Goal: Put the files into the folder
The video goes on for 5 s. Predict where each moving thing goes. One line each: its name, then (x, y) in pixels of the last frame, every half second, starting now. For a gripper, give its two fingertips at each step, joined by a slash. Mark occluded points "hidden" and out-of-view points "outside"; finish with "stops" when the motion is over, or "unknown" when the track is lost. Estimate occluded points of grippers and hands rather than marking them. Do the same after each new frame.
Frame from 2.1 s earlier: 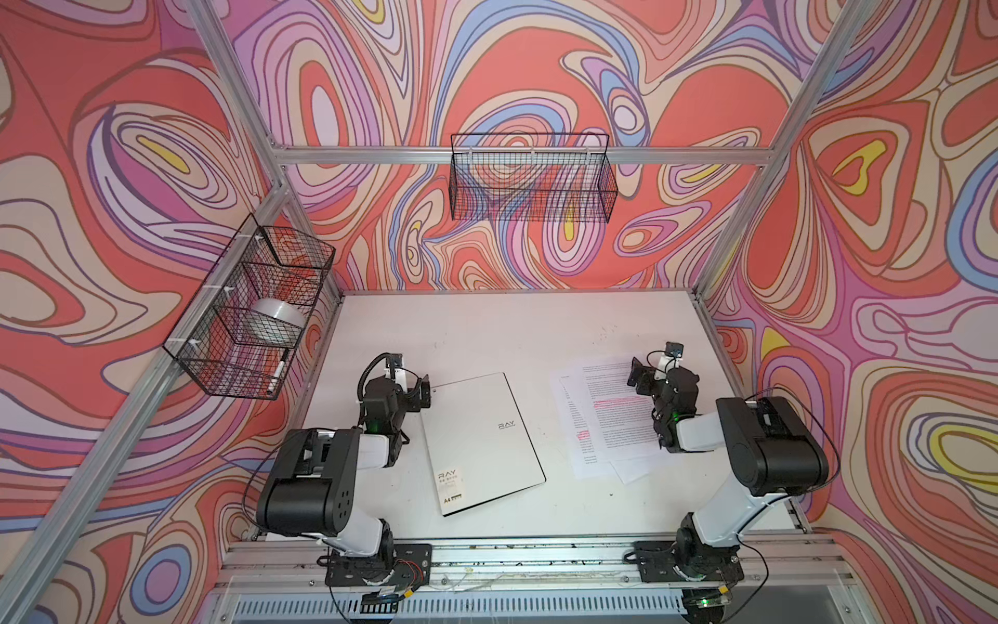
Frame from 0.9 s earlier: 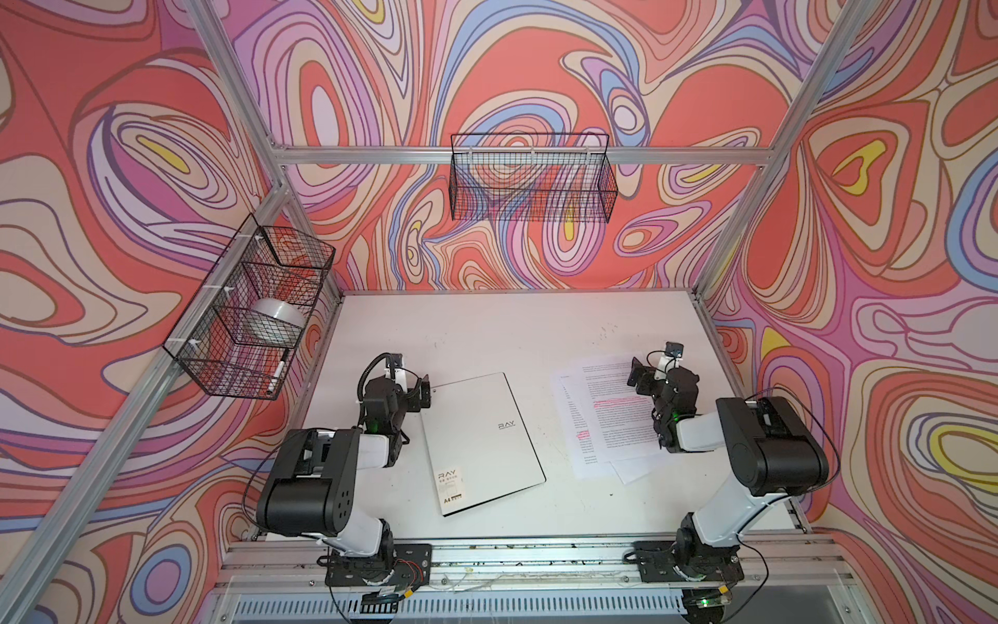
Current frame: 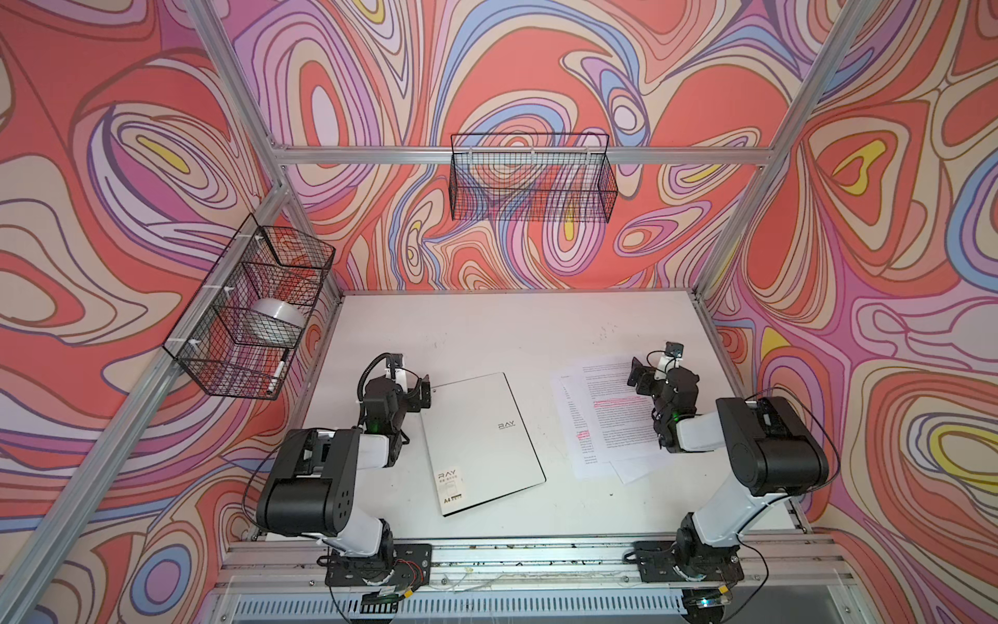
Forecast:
white folder with black interior: (480, 441) (480, 441) (480, 441) (480, 441) (480, 441) (479, 438) (479, 427) (477, 412) (477, 401) stops
robot's left gripper: (389, 376)/(426, 377) (388, 365)/(427, 369) (411, 378)/(443, 403) (439, 450)/(449, 498) (456, 461)/(457, 509) (467, 464)/(463, 510) (465, 441)/(465, 483) (456, 422)/(462, 463) (455, 414)/(463, 452) stops
robot's right gripper: (633, 359)/(669, 364) (641, 348)/(678, 354) (621, 342)/(654, 355) (569, 407)/(603, 415) (570, 411)/(604, 423) (582, 408)/(617, 421) (574, 401)/(610, 411) (562, 398)/(597, 408) (537, 412)/(568, 422) (529, 415)/(554, 429) (519, 417)/(540, 432)

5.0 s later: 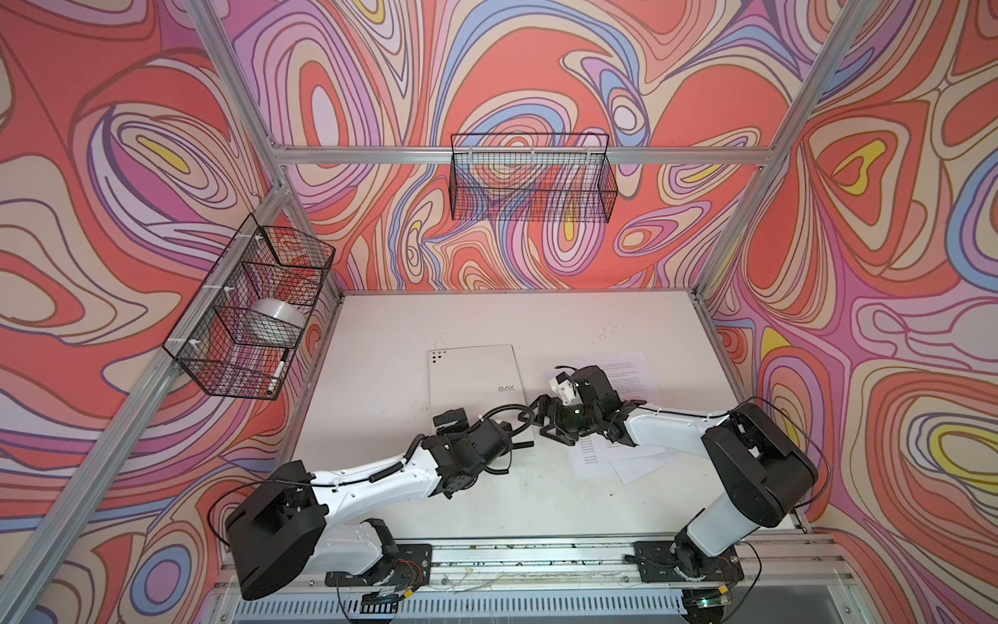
robot's left gripper: (450, 411)/(461, 449) (450, 411)/(461, 449) (449, 409)/(463, 447) (412, 381)/(445, 410) (398, 384)/(437, 389) (409, 394)/(446, 392) (421, 402)/(455, 397) (430, 405)/(461, 398) (439, 398)/(467, 391) (431, 347)/(462, 343) (434, 335)/(464, 325)
robot's right gripper: (519, 417)/(540, 432) (511, 413)/(528, 429) (508, 411)/(522, 427) (507, 411)/(518, 426) (502, 400)/(515, 411) (500, 397)/(513, 408) (496, 393)/(509, 405) (496, 392)/(510, 404) (494, 385)/(508, 397) (482, 369)/(495, 378) (467, 368)/(480, 377)

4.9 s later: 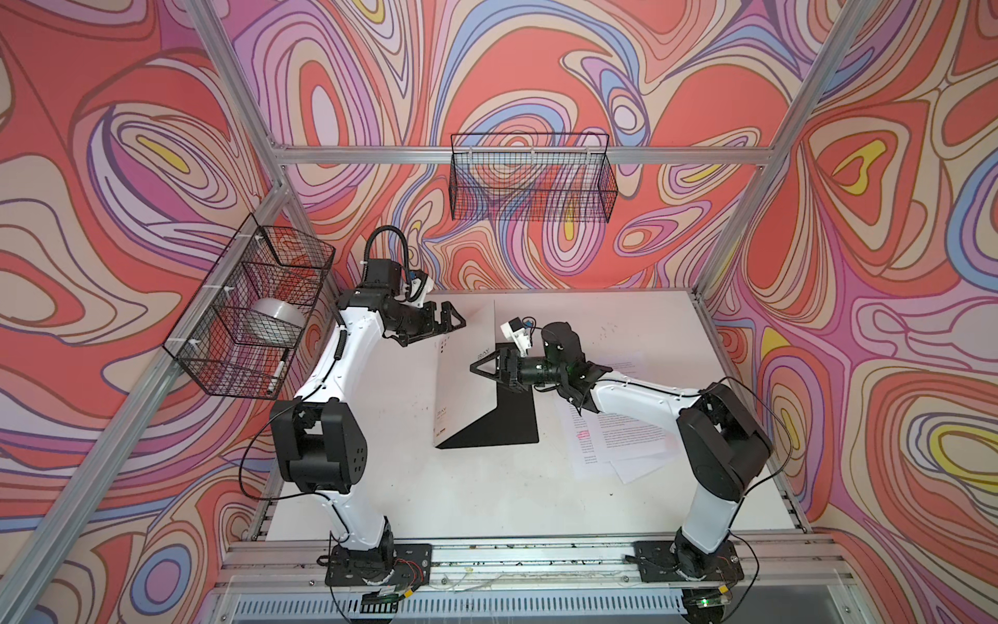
white folder with black interior: (477, 382) (474, 381) (471, 381) (468, 381) (462, 381) (456, 383) (452, 387) (454, 391) (460, 393) (469, 395) (471, 395)
robot's left gripper: (433, 333)/(464, 324) (444, 333)/(477, 327) (437, 329)/(471, 325) (428, 332)/(460, 331) (423, 331)/(443, 331) (421, 334)/(423, 334) (411, 338)/(412, 338) (408, 350)/(409, 349) (412, 350)/(413, 350) stops
robot's right gripper: (470, 368)/(482, 377) (454, 364)/(466, 372) (444, 364)/(456, 371) (439, 362)/(449, 369) (435, 362)/(445, 369) (443, 372)/(459, 377) (467, 387)/(488, 389) (480, 393)/(494, 393) (460, 416)/(470, 415) (454, 419)/(462, 419) (467, 422)/(473, 421)

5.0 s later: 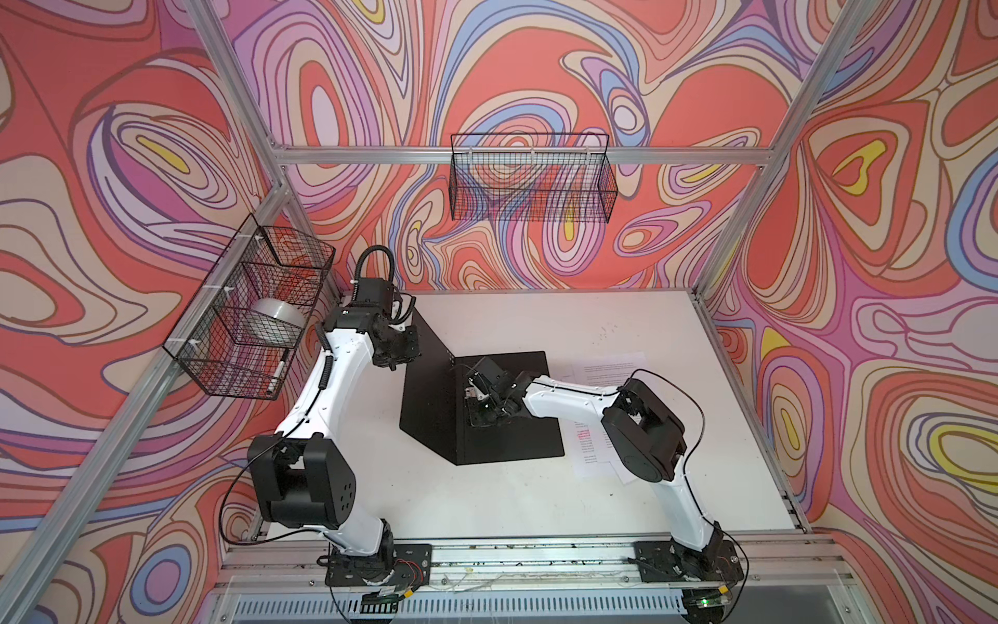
robot's right gripper: (467, 422)/(473, 421) (469, 421)/(472, 421) (469, 421)/(471, 421) (470, 421)/(470, 421) (468, 420)/(469, 420) (469, 420)/(470, 420) (471, 419)/(472, 419) (476, 416)/(477, 416) (481, 414)/(482, 414) (489, 410)/(490, 410) (485, 408)/(488, 408)

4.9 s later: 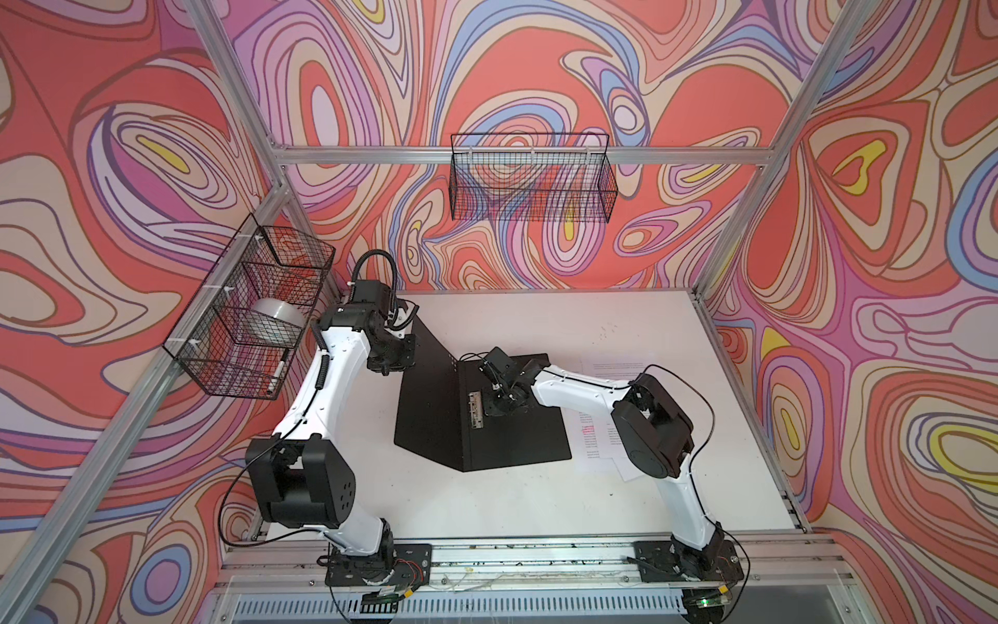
robot's right gripper: (490, 409)/(493, 409) (473, 413)/(476, 413) (473, 421)/(477, 421) (473, 423)/(475, 423) (473, 424)/(474, 424) (473, 426)/(474, 426) (473, 425)/(474, 425) (476, 423)/(477, 423) (476, 419)/(477, 419) (465, 402)/(466, 402) (466, 376)/(473, 375)

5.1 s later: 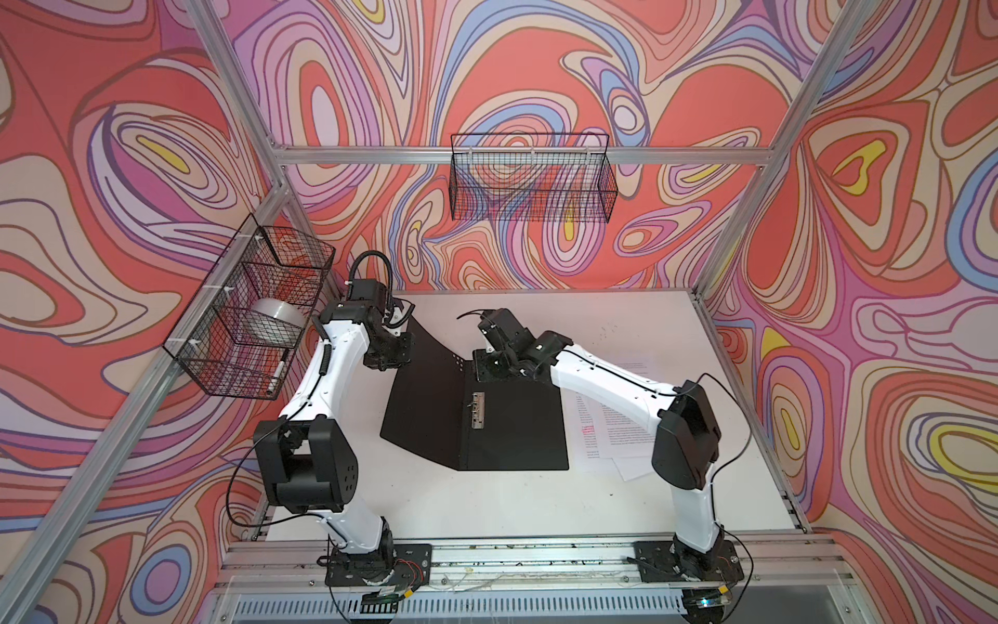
robot's left gripper: (408, 362)/(409, 362) (392, 368)/(398, 368) (374, 375)/(392, 373) (366, 369)/(395, 364) (387, 368)/(411, 363) (403, 372)/(424, 368) (408, 376)/(428, 372) (402, 370)/(426, 369) (423, 378)/(453, 387) (463, 386)/(491, 400) (470, 386)/(496, 399)
robot's right gripper: (471, 370)/(480, 369) (504, 407)/(512, 407) (501, 410)/(509, 410) (492, 415)/(500, 415) (466, 413)/(472, 412) (459, 404)/(465, 403) (461, 382)/(467, 381) (456, 351)/(466, 350) (553, 355)/(575, 358) (649, 408)/(683, 426) (650, 424)/(682, 441)

